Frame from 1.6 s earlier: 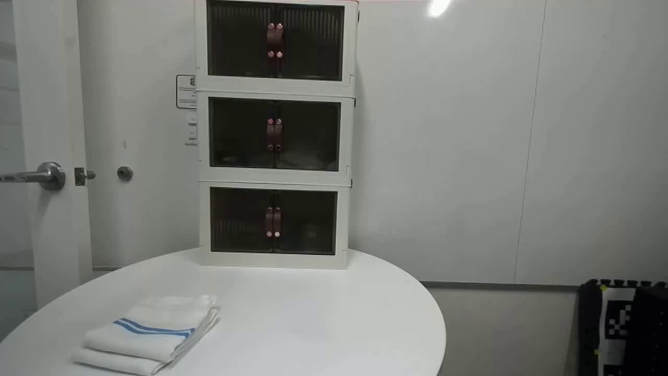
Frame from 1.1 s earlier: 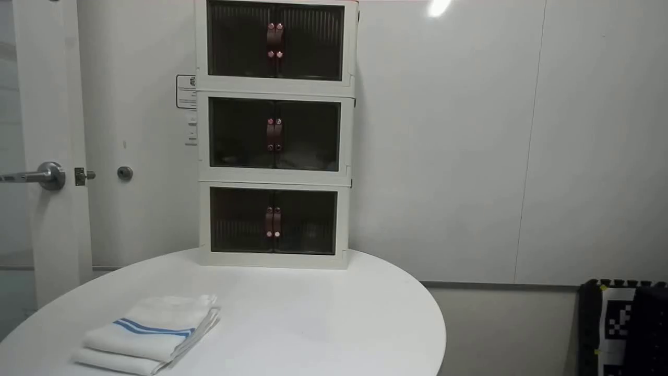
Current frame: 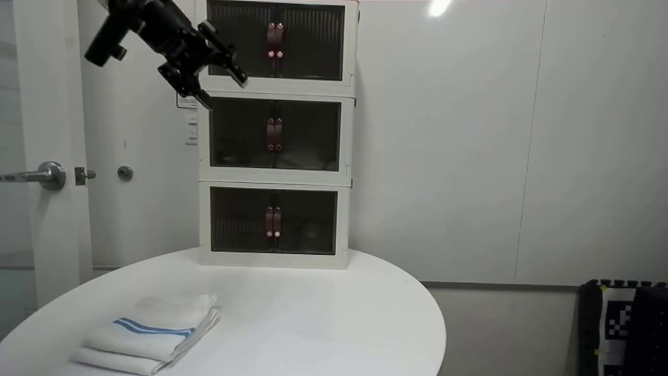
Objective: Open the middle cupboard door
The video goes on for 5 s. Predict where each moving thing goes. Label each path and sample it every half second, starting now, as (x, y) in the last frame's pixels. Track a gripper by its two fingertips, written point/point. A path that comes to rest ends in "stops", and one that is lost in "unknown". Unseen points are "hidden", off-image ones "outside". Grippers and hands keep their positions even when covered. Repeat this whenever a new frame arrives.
gripper: (245, 86)/(216, 107) (263, 57)/(242, 77) (265, 54)/(245, 73) (261, 64)/(242, 84) (270, 85)/(253, 106) (274, 126)/(258, 141) (272, 123)/(256, 135) (277, 124)/(262, 135) (281, 126)/(267, 137) (279, 131)/(271, 137) (271, 135)/(270, 135)

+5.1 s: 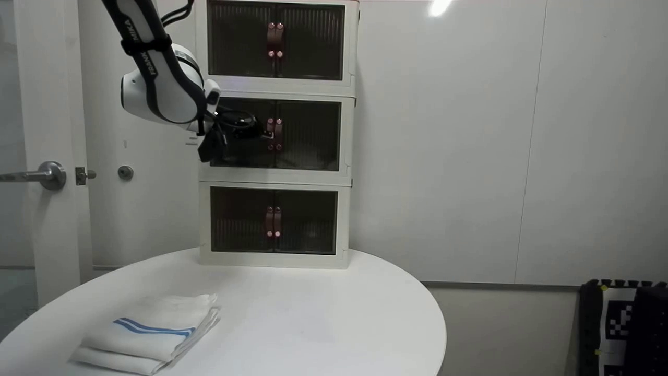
gripper: (270, 135)/(270, 135) (263, 134)/(263, 134) (248, 132)/(245, 133) (227, 128)/(212, 131) (216, 94)/(189, 98) (239, 85)/(211, 91) (242, 47)/(217, 57) outside/(227, 14) (250, 11)/(224, 25) (231, 43)/(199, 48) (238, 65)/(202, 70)

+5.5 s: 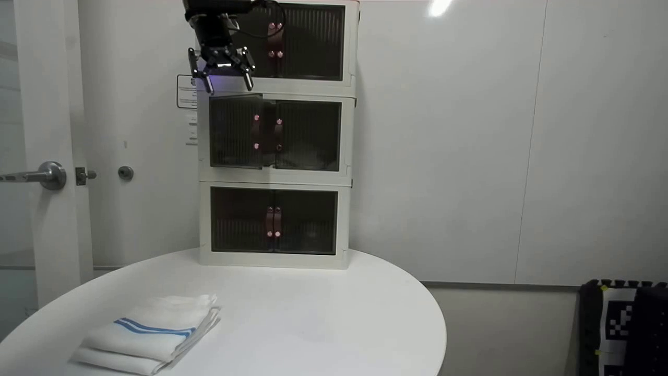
dark translucent cupboard door: (236, 132) (236, 132) (236, 132) (231, 131) (219, 129) (205, 127) (196, 126) (190, 126) stops
gripper: (251, 89)/(216, 94) (260, 88)/(231, 95) (259, 97)/(233, 104) (240, 104)/(212, 110) (225, 95)/(192, 102) (215, 101)/(181, 109) (197, 98)/(163, 104) (183, 94)/(150, 98) (189, 26)/(151, 26) (243, 17)/(204, 19) (262, 64)/(225, 68)

